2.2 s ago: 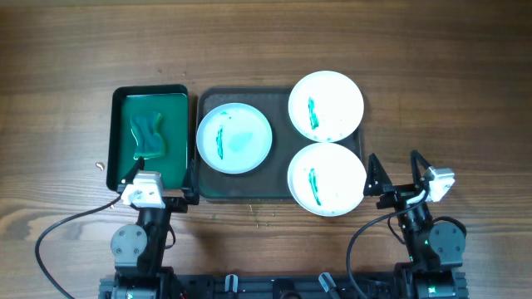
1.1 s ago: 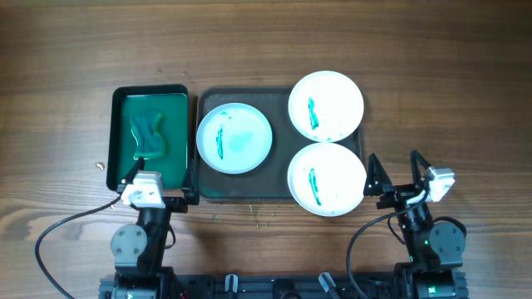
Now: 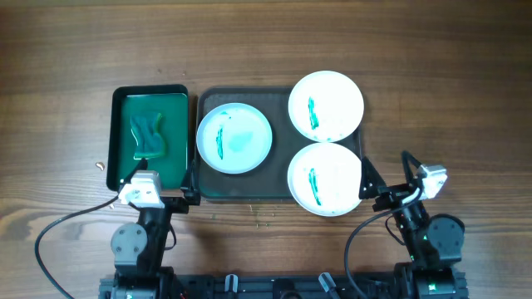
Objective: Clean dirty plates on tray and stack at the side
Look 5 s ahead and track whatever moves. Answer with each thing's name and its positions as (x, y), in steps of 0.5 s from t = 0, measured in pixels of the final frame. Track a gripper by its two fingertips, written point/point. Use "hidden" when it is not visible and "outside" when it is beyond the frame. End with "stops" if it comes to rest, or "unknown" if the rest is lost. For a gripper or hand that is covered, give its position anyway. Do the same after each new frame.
green sponge: (148, 135) (148, 135) (148, 135) (148, 135) (148, 137) (147, 140) (147, 143) (155, 146) (179, 141) (203, 141) (227, 140)
robot's left gripper: (147, 160)/(190, 161) (133, 139)/(180, 135) (145, 121)/(186, 115) (118, 130)/(158, 117) (112, 136)/(150, 121) (129, 137)/(151, 129) (150, 140)/(150, 140) (154, 144)/(154, 144) (194, 130)/(194, 130) (228, 143)/(229, 143) (225, 147)/(226, 147)
robot's right gripper: (364, 158)/(401, 152) (358, 132)/(398, 124) (339, 111)/(370, 110) (265, 127)/(281, 128) (269, 131)/(272, 131) stops

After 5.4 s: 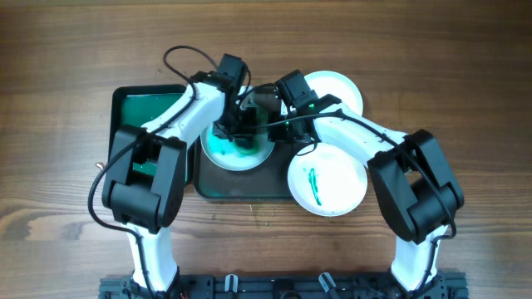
green sponge: (246, 140) (232, 151) (240, 142) (228, 147) (238, 147) (230, 138) (251, 135) (256, 143) (239, 143) (221, 144) (202, 136)
pale blue plate: (238, 136) (236, 138) (236, 139) (239, 138) (241, 134) (241, 131) (242, 133) (241, 136) (241, 136) (241, 136) (247, 123)
robot's left gripper: (249, 136)/(249, 136) (224, 141)/(225, 141) (241, 131)/(241, 131) (225, 145)/(225, 145) (229, 143)/(230, 143) (246, 128)/(246, 129) (227, 132)/(227, 132) (256, 127)/(256, 127) (241, 151)/(241, 151) (228, 137)/(228, 137) (170, 113)/(171, 113)

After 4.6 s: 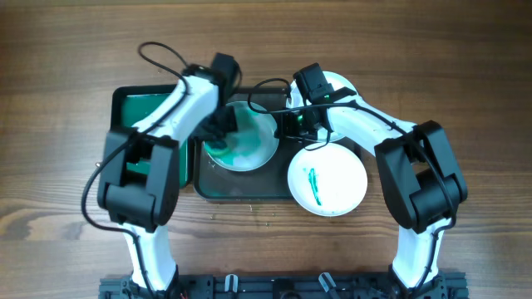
green sponge: (218, 144) (198, 135) (178, 126) (170, 122) (184, 123) (197, 123) (204, 122) (211, 121) stops
pale blue plate: (241, 136) (248, 119) (256, 102) (255, 102) (283, 101) (325, 106) (362, 119) (398, 133) (406, 136) stops
white plate: (327, 179) (327, 179) (327, 179) (327, 179) (327, 179) (327, 179) (327, 179) (327, 179) (322, 180) (315, 181) (306, 179)
robot's left gripper: (216, 139)/(216, 139) (167, 113)/(168, 113) (167, 113)/(167, 113) (167, 113)/(168, 113) (172, 113)/(172, 113) (211, 113)/(212, 113) stops
robot's right gripper: (276, 134)/(277, 134) (277, 135)/(277, 135) (283, 103)/(283, 102) (275, 94)/(275, 94) (299, 99)/(300, 99) (470, 112)/(470, 112) (445, 158)/(445, 158) (423, 153)/(434, 163) (356, 164)/(367, 166) (361, 175)/(365, 176) (329, 175)/(329, 175)

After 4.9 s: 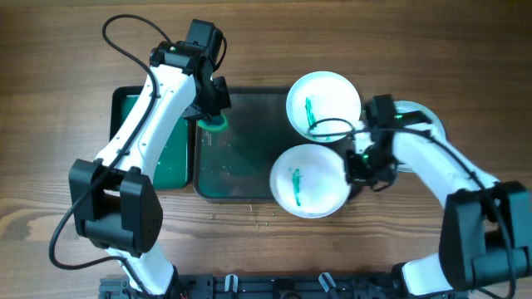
green sponge: (213, 121) (219, 130) (225, 138) (231, 146) (253, 159) (251, 151) (249, 142) (247, 133) (243, 157) (259, 158) (238, 142)
white plate: (310, 181) (289, 168) (268, 156) (248, 143) (249, 144) (248, 143) (247, 142) (246, 141) (245, 152) (245, 146) (249, 148)
robot's left gripper: (212, 111)/(212, 111) (212, 112)/(212, 112) (212, 116)/(212, 116) (233, 139)/(233, 138) (261, 155)/(262, 155) (220, 137)/(220, 137) (272, 159)/(272, 159) (238, 123)/(238, 123) (232, 153)/(232, 153) (272, 157)/(272, 157) (215, 136)/(216, 136)
robot's right gripper: (348, 181)/(348, 181) (285, 144)/(286, 144) (282, 146)/(286, 147) (283, 147)/(283, 147) stops

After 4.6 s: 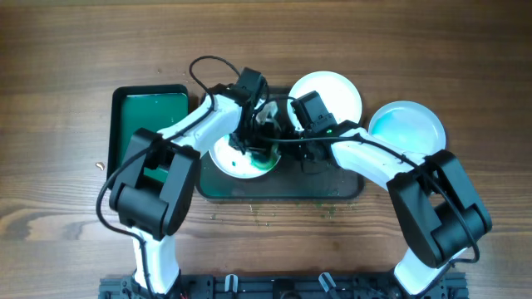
green sponge: (263, 157) (232, 138) (201, 119) (204, 119) (206, 120) (206, 120) (206, 120) (206, 122) (205, 124) (227, 137) (241, 136)
white plate: (245, 144) (250, 149) (255, 154) (265, 119) (273, 99) (269, 119) (253, 146) (246, 146) (239, 146) (239, 134) (239, 134)
robot's left gripper: (266, 150)/(266, 150) (213, 135)/(213, 135) (200, 110)/(200, 109) (204, 110)/(205, 110) (204, 110)/(204, 110) (204, 111)/(204, 111) (204, 112)/(204, 112) (204, 112)/(204, 112) (204, 114)/(204, 114) (231, 138)/(231, 138) (243, 131)/(243, 132)
robot's right gripper: (280, 147)/(281, 147) (280, 147)/(280, 147) (293, 151)/(293, 151) (309, 125)/(309, 125) (298, 105)/(299, 105) (294, 120)/(294, 120) (281, 149)/(281, 149) (269, 145)/(280, 142) (274, 141)/(275, 141) stops

